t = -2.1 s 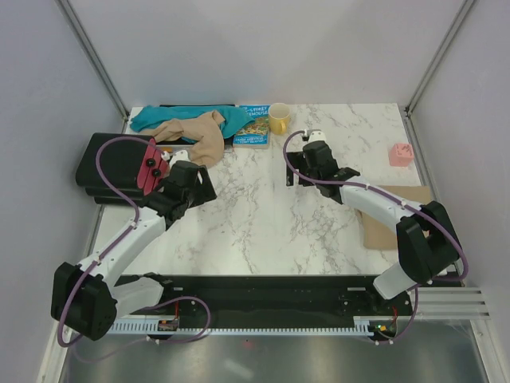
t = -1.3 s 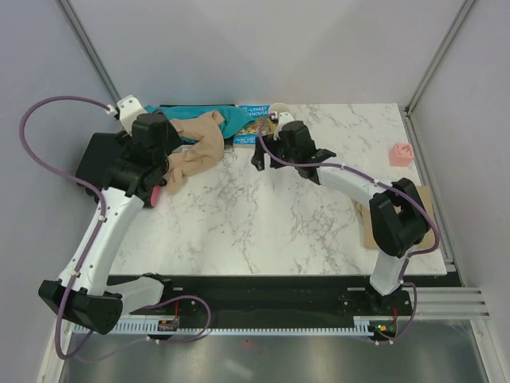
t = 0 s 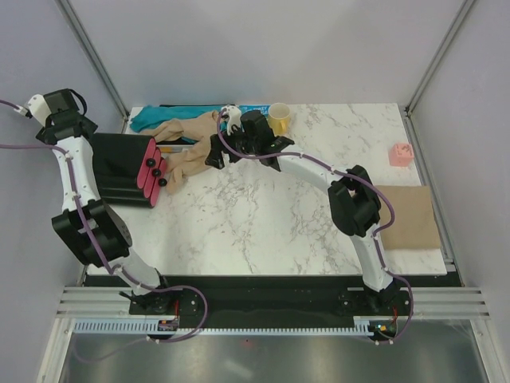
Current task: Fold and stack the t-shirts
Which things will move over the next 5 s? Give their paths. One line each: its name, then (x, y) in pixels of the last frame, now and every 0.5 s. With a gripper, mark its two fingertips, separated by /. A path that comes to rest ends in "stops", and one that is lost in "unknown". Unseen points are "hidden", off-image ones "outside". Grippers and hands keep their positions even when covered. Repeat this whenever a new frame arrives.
black drawer unit with pink fronts: (120, 169) (120, 169) (126, 168) (132, 167) (161, 170) (186, 179) (192, 182) (193, 182) (187, 183) (174, 185) (176, 189)
tan t-shirt: (194, 144) (194, 144) (195, 143) (196, 143) (202, 142) (208, 141) stops
robot's left gripper: (72, 150)/(84, 133) (77, 163)/(88, 146) (75, 167)/(83, 151) (90, 152)/(92, 149) (123, 145)/(123, 145) (146, 162)/(146, 162) (143, 171)/(149, 168) (146, 174)/(152, 170) (147, 171)/(147, 171) (138, 164)/(138, 164) (140, 169)/(145, 166)
robot's right gripper: (207, 162)/(223, 152) (221, 178)/(236, 170) (222, 177)/(236, 169) (215, 166)/(219, 164) (211, 171)/(211, 171) (229, 174)/(229, 174) (234, 178)/(243, 173) (231, 185)/(240, 180) (222, 201)/(222, 201) (185, 236)/(185, 236) (201, 228)/(204, 223)

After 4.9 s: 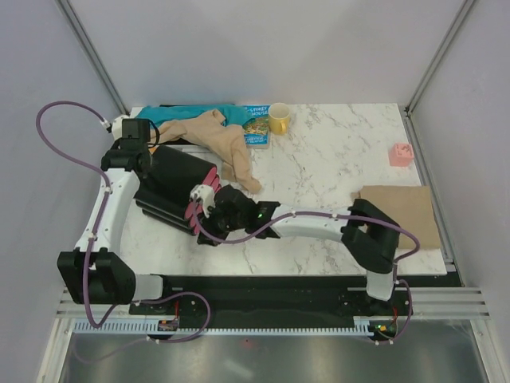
black drawer unit with pink fronts: (176, 189) (176, 189) (176, 189) (175, 192) (156, 212) (148, 221) (148, 221) (145, 221) (133, 221) (119, 220) (118, 220)
robot's left gripper: (139, 169)/(144, 166) (145, 180)/(152, 176) (144, 183)/(151, 179) (148, 177)/(148, 177) (150, 171)/(150, 171) (147, 176)/(152, 173) (142, 185)/(142, 185) (143, 192)/(143, 192) (137, 195)/(137, 195) (133, 198)/(133, 198) (133, 199)/(133, 199)
robot's right gripper: (198, 242)/(200, 238) (219, 175)/(226, 169) (221, 157)/(231, 149) (213, 178)/(216, 176) (186, 228)/(186, 228) (191, 230)/(194, 225) (191, 217)/(193, 214) (179, 231)/(179, 231) (168, 231)/(168, 231) (158, 232)/(158, 232) (160, 232)/(163, 229)

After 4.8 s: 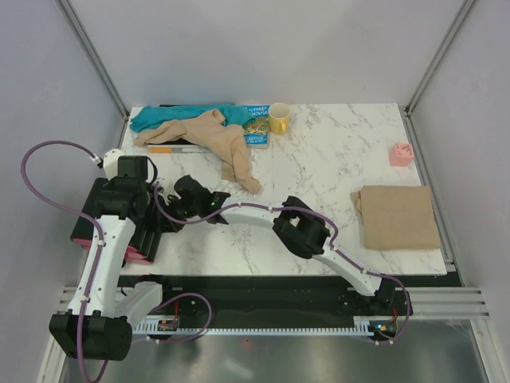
tan t-shirt: (211, 141) (211, 141) (211, 141) (211, 141) (211, 141) (211, 141) (211, 141) (211, 141) (212, 149) (221, 159) (227, 159)
teal t-shirt: (192, 119) (192, 119) (192, 119) (192, 119) (192, 119) (192, 119) (192, 119) (192, 119) (194, 120) (202, 129) (213, 140)
robot's left gripper: (133, 199)/(133, 199) (131, 202)/(136, 199) (132, 199)/(137, 196) (128, 198)/(136, 192) (129, 197)/(139, 190) (156, 186)/(167, 179) (162, 170)/(174, 163) (162, 172)/(173, 165) stops
robot's right gripper: (159, 232)/(159, 232) (178, 229)/(183, 224) (170, 212)/(175, 207) (167, 218)/(171, 214) (175, 218)/(180, 212) (225, 170)/(237, 160) (213, 134)/(227, 124) (223, 147)/(237, 140) (230, 149)/(230, 149) (242, 154)/(242, 154) (236, 140)/(236, 140)

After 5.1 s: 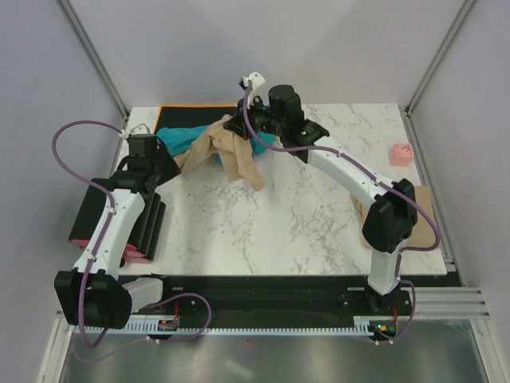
tan t-shirt: (221, 150) (220, 147) (237, 159) (258, 216) (262, 218) (266, 219) (273, 215) stops
teal t-shirt: (214, 141) (218, 144) (223, 146) stops
robot's right gripper: (225, 125)/(225, 125) (200, 114)/(200, 114) (234, 101)/(234, 101) (260, 180)/(260, 180) (284, 180)/(284, 180) (288, 187)/(304, 181) (294, 165)/(310, 160) (279, 156)/(296, 150) (254, 190)/(266, 181) (238, 220)/(246, 210) (220, 230)/(228, 218)

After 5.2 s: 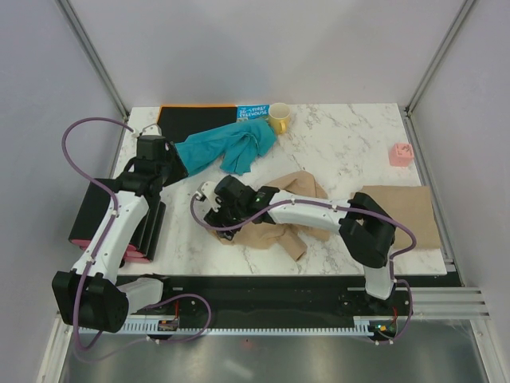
robot's right gripper: (219, 235)/(227, 222) (216, 231)/(223, 216) (232, 202)/(243, 191) (319, 131)/(341, 135) (366, 130)/(386, 140) (380, 142)/(397, 154) (284, 164)/(302, 161) (261, 185)/(276, 175) (232, 229)/(245, 212) (225, 220)/(238, 202) (222, 233)/(232, 213)

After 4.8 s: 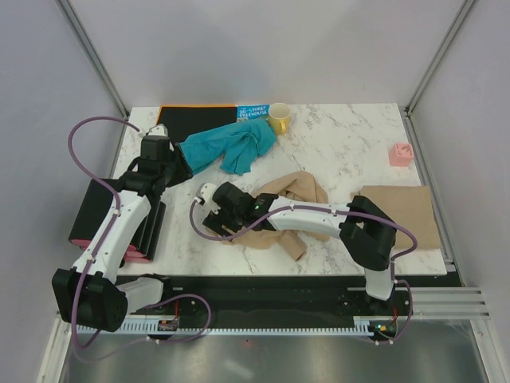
robot's right gripper: (222, 230)/(233, 211) (222, 234)/(232, 214) (228, 222)/(228, 222) (232, 209)/(232, 209) (243, 180)/(243, 180) (254, 215)/(254, 215) (257, 209)/(267, 198) (233, 185)/(245, 173) (228, 208)/(238, 195) (227, 218)/(236, 204) (236, 219)/(236, 219)

